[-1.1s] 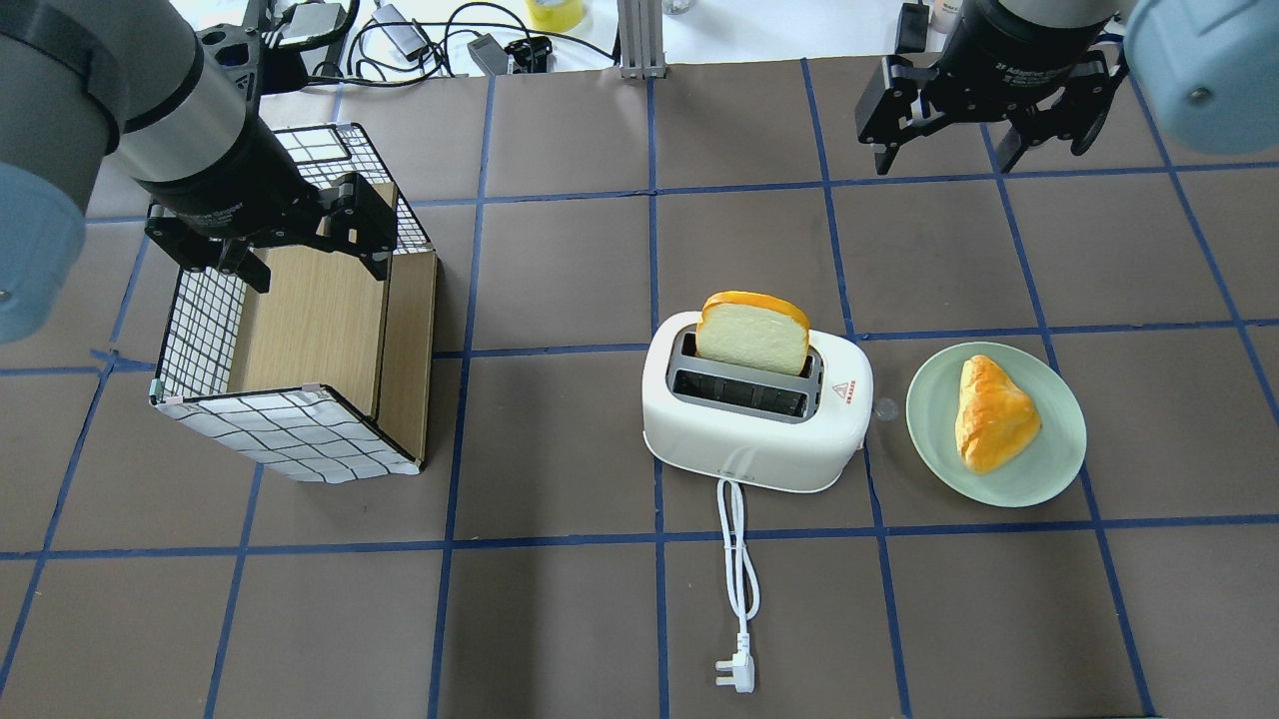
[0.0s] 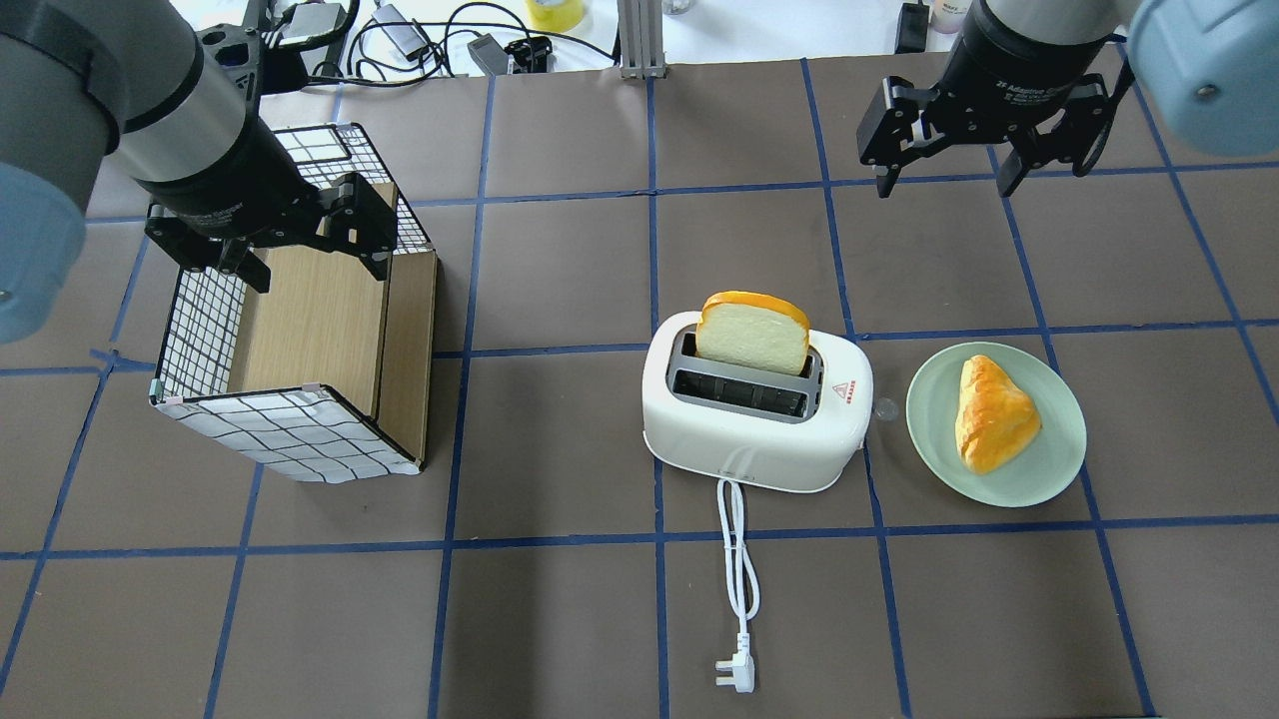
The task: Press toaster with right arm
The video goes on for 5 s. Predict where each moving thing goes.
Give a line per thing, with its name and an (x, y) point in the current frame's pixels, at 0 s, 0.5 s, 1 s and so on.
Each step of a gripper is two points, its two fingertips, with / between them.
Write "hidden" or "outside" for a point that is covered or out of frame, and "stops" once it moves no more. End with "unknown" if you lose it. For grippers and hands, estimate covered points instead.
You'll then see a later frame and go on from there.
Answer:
slice of bread: (753, 337) (753, 337) (753, 337) (753, 337) (753, 337) (753, 337) (753, 337) (753, 341) (753, 348) (752, 358) (751, 364)
robot's right gripper: (888, 193)/(998, 192) (918, 257)/(957, 258) (930, 325)/(931, 325) (925, 369)/(926, 369) (913, 396)/(913, 396) (889, 399)/(889, 399) (887, 407)/(888, 407) (886, 408)/(886, 408) (885, 412)/(885, 412) stops

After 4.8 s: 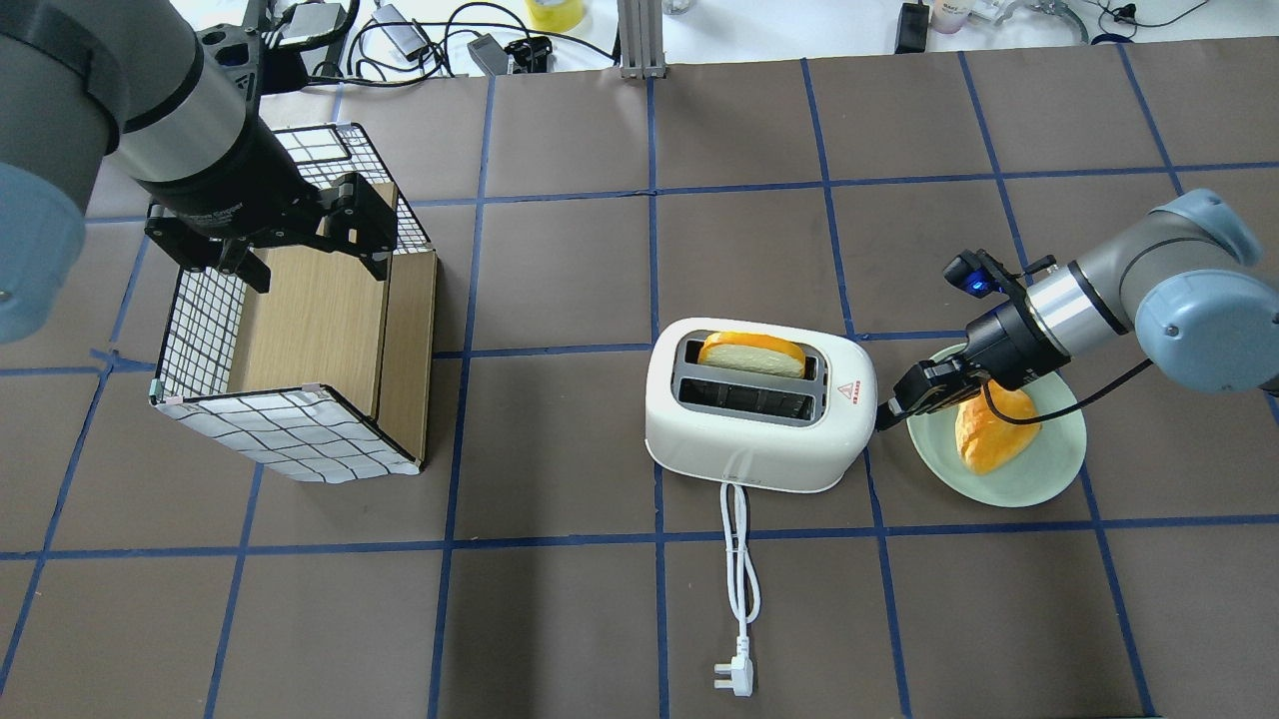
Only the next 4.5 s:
robot's right gripper: (879, 420)/(879, 420) (878, 420)/(879, 420) (904, 397)/(904, 397) (990, 324)/(990, 324) (1042, 232)/(1042, 232) (969, 206)/(969, 206) (935, 183)/(950, 183) (895, 164)/(990, 164) (891, 161)/(998, 160) (891, 159)/(999, 158)

